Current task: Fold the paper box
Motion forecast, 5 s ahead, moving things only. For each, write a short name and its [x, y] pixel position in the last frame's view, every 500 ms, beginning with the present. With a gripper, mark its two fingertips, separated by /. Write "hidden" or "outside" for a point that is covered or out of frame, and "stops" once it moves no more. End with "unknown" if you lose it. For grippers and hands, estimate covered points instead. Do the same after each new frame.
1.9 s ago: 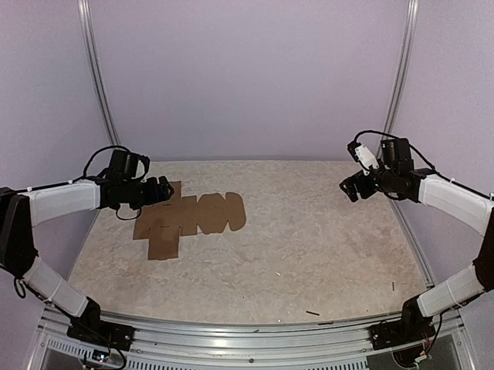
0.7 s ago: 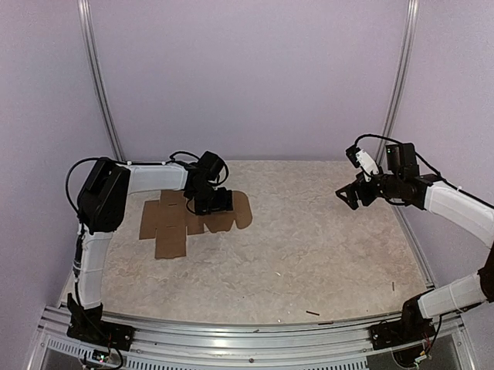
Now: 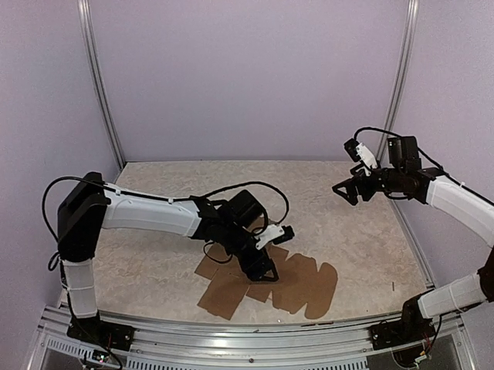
brown cardboard box blank: [263, 270] [263, 270] [259, 266] [261, 249] [267, 241] [269, 246] [271, 251] [272, 255] [272, 255] [274, 255] [278, 250]
robot's left gripper: [268, 261]/[277, 278] [188, 236]/[210, 232] [178, 247]/[199, 238] [175, 246]/[196, 236] [181, 251]/[200, 241] [190, 258]/[208, 246] [204, 257]/[222, 246] [200, 230]/[218, 223] [225, 220]/[236, 218] [234, 240]/[241, 238] [241, 237]/[247, 235]
robot's right gripper: [334, 188]/[352, 172] [298, 258]/[292, 227] [282, 275]/[270, 251] [272, 254]/[275, 235] [285, 244]/[295, 234] [314, 250]/[322, 233] [313, 276]/[317, 260] [307, 270]/[305, 259] [313, 203]/[322, 200] [306, 215]/[315, 215] [305, 216]/[311, 217]

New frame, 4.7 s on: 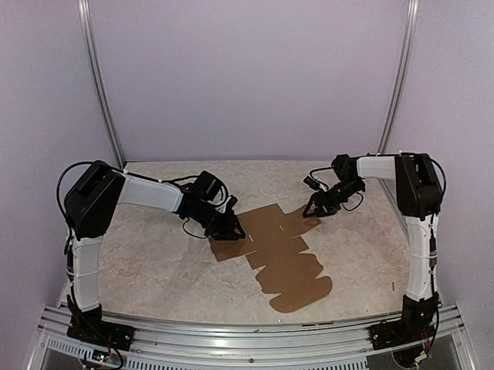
brown cardboard box blank: [276, 254] [279, 248] [282, 242] [284, 236] [287, 232] [287, 232] [287, 242] [290, 249] [282, 254] [278, 250] [276, 247]
robot's left gripper: [237, 239]/[244, 237] [241, 237]/[249, 234] [211, 224]/[227, 220] [216, 233]/[229, 229] [218, 229]/[231, 226] [227, 227]/[234, 225] [229, 228]/[229, 228] [243, 223]/[243, 224] [233, 227]/[234, 228] [234, 223]/[235, 223] [229, 204]/[238, 216]
robot's right gripper: [304, 216]/[312, 217] [309, 211]/[311, 211] [315, 199]/[315, 199] [319, 192]/[319, 192] [324, 185]/[324, 185] [325, 186]/[325, 186] [326, 191]/[329, 189] [322, 171]/[322, 154] [307, 196]/[302, 176] [299, 203]/[296, 192] [297, 205]/[297, 205]

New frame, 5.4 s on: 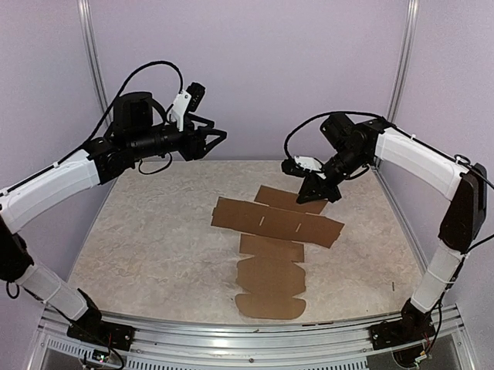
brown cardboard box blank: [274, 247] [269, 246] [267, 247] [262, 248] [262, 251] [259, 256] [256, 262] [252, 265] [257, 256] [261, 252] [265, 251]
robot's left gripper: [214, 126]/[226, 137] [249, 175]/[256, 186] [260, 182]/[266, 195] [270, 185]/[273, 196] [276, 193]/[277, 201] [279, 196]/[280, 201] [282, 202]/[282, 203] [272, 210]/[272, 211] [270, 198]/[270, 199] [270, 192]/[271, 193] [275, 193]/[275, 194]
robot's right gripper: [298, 202]/[298, 201] [297, 198]/[297, 198] [297, 197]/[297, 197] [295, 199]/[294, 198] [297, 202]/[297, 202] [298, 205]/[298, 204] [297, 205]/[296, 204] [326, 177]/[325, 171] [311, 195]/[311, 188] stops

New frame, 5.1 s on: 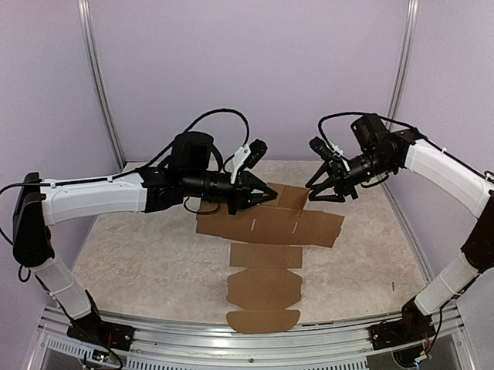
brown cardboard box blank: [266, 251] [270, 252] [272, 252] [272, 251] [273, 251] [274, 252] [273, 251] [273, 244] [273, 233] [273, 222] [271, 222]
robot's left gripper: [276, 194]/[276, 195] [279, 195]/[279, 196] [283, 191]/[283, 192] [284, 195]/[284, 196] [282, 197]/[284, 201] [283, 201]/[283, 201] [281, 201]/[282, 202] [210, 179]/[225, 192] [187, 219]/[198, 221] [236, 213]/[245, 216] [245, 216]/[247, 216]
robot's right gripper: [309, 198]/[307, 188] [304, 198]/[302, 192] [301, 197]/[301, 196] [302, 199]/[301, 199] [302, 198]/[302, 198] [302, 199]/[301, 196] [299, 202]/[299, 201] [306, 178]/[306, 177] [307, 173]/[307, 172] stops

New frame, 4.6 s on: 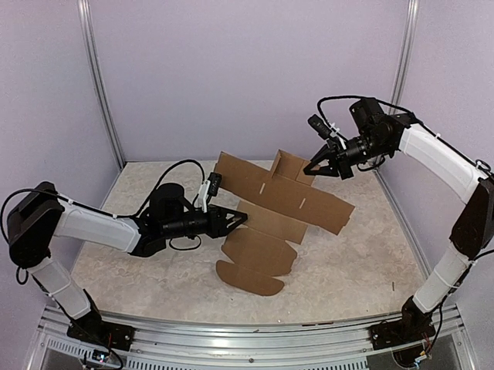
brown cardboard box blank: [272, 220] [271, 222] [263, 239] [256, 254] [255, 257] [262, 262] [269, 264] [271, 264] [272, 264] [274, 264] [277, 264]
robot's left gripper: [240, 214]/[246, 217] [247, 213]/[248, 214] [247, 221]/[247, 221] [238, 243]/[239, 244] [238, 242]/[239, 243] [241, 246]/[246, 248] [248, 253]/[253, 256] [243, 261]/[249, 264] [240, 263]/[242, 265] [236, 267]/[238, 269] [243, 260]/[246, 262]
robot's right gripper: [305, 171]/[305, 171] [303, 172]/[303, 172] [305, 177]/[309, 171] [296, 191]/[298, 188] [272, 231]/[273, 231] [273, 241]/[273, 241] [273, 241]/[273, 241] [273, 242]/[273, 242] [273, 242]/[273, 242] [272, 249]/[277, 241] [273, 253]/[278, 241]

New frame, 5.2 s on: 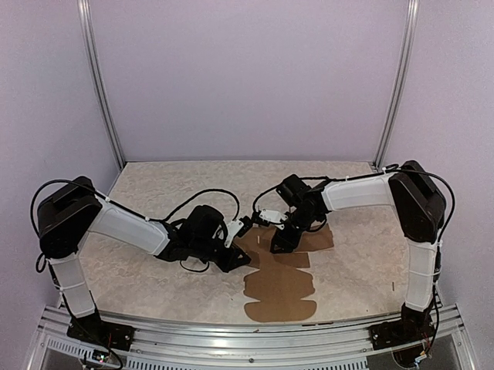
robot's left gripper: [247, 259]/[250, 261] [258, 262]/[261, 266] [237, 260]/[241, 264] [241, 264]/[244, 266] [245, 262]/[248, 264] [251, 259]/[255, 262] [268, 264]/[271, 268] [233, 253]/[239, 257] [241, 254]/[245, 259] [241, 256]/[248, 261] [219, 257]/[233, 253]
robot's right gripper: [273, 253]/[278, 240] [272, 252]/[277, 240] [275, 242]/[280, 227] [293, 267]/[293, 246] [290, 277]/[288, 256] [289, 277]/[288, 257] [287, 276]/[286, 257] [286, 276]/[285, 257] [286, 276]/[285, 257] [285, 276]/[285, 256] [276, 271]/[277, 253]

